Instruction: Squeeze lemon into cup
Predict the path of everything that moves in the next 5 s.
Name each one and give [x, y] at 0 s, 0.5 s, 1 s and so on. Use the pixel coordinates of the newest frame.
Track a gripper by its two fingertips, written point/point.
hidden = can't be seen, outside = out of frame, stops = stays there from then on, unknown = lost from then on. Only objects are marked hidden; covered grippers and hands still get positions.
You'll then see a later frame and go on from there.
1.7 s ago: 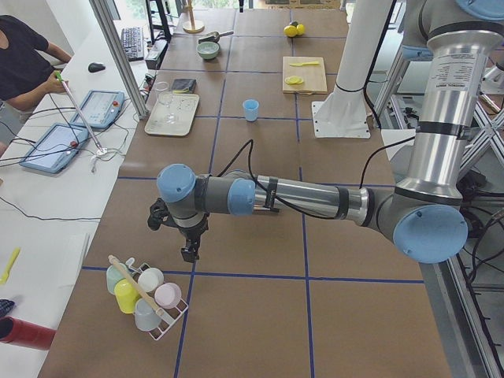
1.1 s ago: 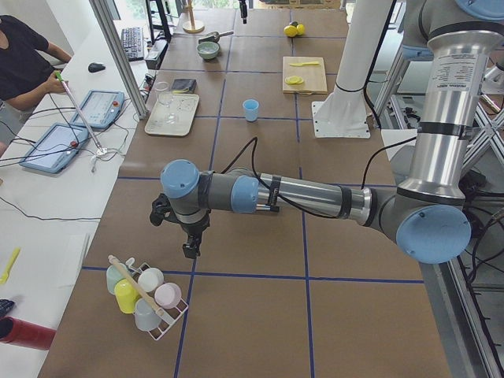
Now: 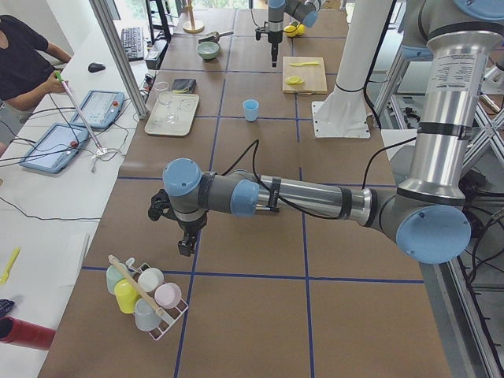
lemon slice: [295, 80] [295, 80] [295, 80] [295, 80] [295, 80] [295, 79] [295, 77] [296, 75] [296, 72] [286, 72] [276, 74]
robot's right gripper: [273, 69]/[273, 61] [285, 79]/[285, 70] [290, 83]/[289, 74] [291, 86]/[291, 76] [291, 86]/[291, 77] [292, 86]/[291, 77] [291, 86]/[291, 79] [292, 84]/[291, 80] [291, 81]/[291, 78] [286, 78]/[287, 75] [268, 81]/[269, 78]

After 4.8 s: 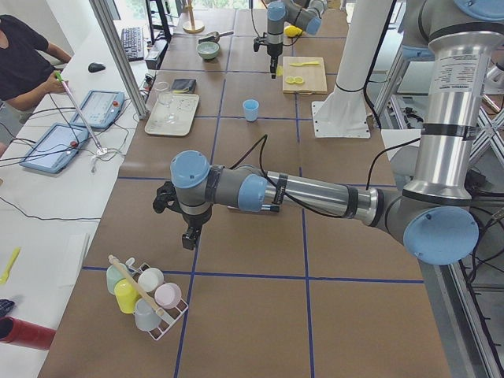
lemon slice: [279, 71] [269, 80] [259, 89] [252, 97] [251, 102] [250, 106] hidden hidden hidden hidden hidden
robot's left gripper: [194, 245]/[206, 220] [194, 244]/[206, 219] [193, 241]/[206, 216] [192, 237]/[205, 212] [194, 237]/[206, 212] [196, 237]/[208, 212] [203, 225]/[215, 202] [221, 210]/[230, 189] [231, 218]/[236, 199] [233, 220]/[237, 203] [234, 216]/[239, 201]
robot's right gripper: [275, 80]/[276, 77] [257, 86]/[258, 84] [246, 100]/[248, 98] [246, 104]/[249, 102] [246, 105]/[251, 101] [246, 106]/[252, 100] [245, 93]/[252, 86] [243, 69]/[248, 63] [242, 60]/[246, 53] stops

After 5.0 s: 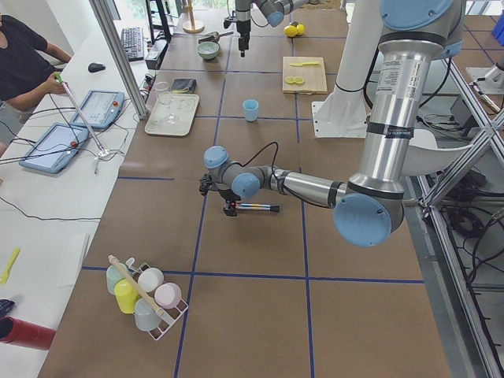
metal muddler with black tip: [254, 207] [253, 208] [249, 189] [248, 151] [244, 118] [238, 90] [237, 79] [243, 87] [249, 95] stops
robot's left gripper: [234, 216]/[238, 201] [236, 212]/[238, 205] [232, 188]/[234, 183] [232, 141]/[235, 136] [230, 96]/[234, 92] [224, 69]/[229, 66] [232, 70]/[236, 66] [239, 77]/[243, 74] [242, 84]/[245, 81] stops
robot's right gripper: [243, 59]/[247, 52] [243, 59]/[247, 52] [245, 58]/[248, 51] [246, 57]/[249, 50] [244, 50]/[247, 43] [243, 38]/[245, 31] stops

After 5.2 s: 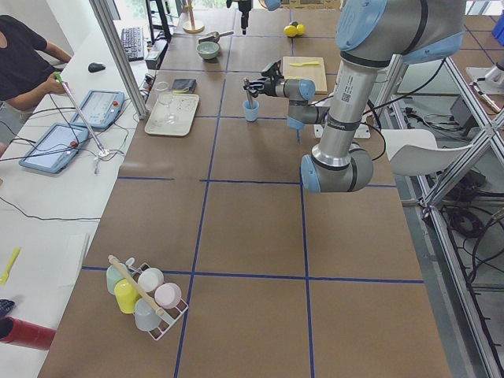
metal muddler with black tip: [250, 98] [242, 80] [235, 65] [224, 90] [213, 116] [223, 147] [246, 177] [249, 189] [253, 200] [254, 205] [253, 206]
robot's left gripper: [244, 87]/[247, 84] [244, 66]/[247, 63] [230, 53]/[234, 49] [214, 71]/[218, 69] [201, 100]/[205, 98] [204, 133]/[208, 130] [228, 177]/[230, 172] [236, 199]/[237, 194] [237, 206]/[238, 201] [237, 209]/[238, 204] [236, 210]/[237, 205]

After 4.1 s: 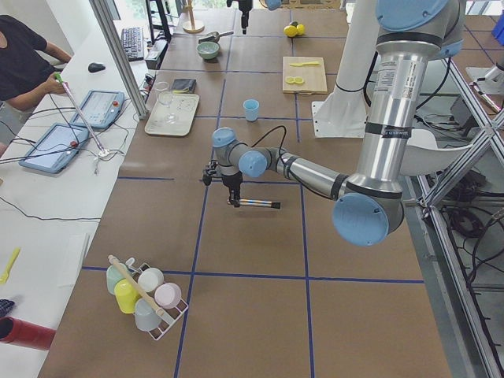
robot's left gripper: [237, 207]/[238, 202] [237, 210]/[238, 205] [236, 211]/[237, 206] [235, 212]/[237, 202] [234, 198]/[237, 182] [220, 196]/[227, 176] [214, 243]/[226, 219] [226, 275]/[236, 248] [229, 269]/[236, 241] [230, 272]/[237, 244] [230, 273]/[237, 245]
robot's right gripper: [245, 36]/[246, 29] [245, 36]/[246, 29] [245, 36]/[246, 29] [245, 36]/[246, 29] [244, 34]/[246, 27] [243, 24]/[244, 18] [245, 14]/[246, 8] stops

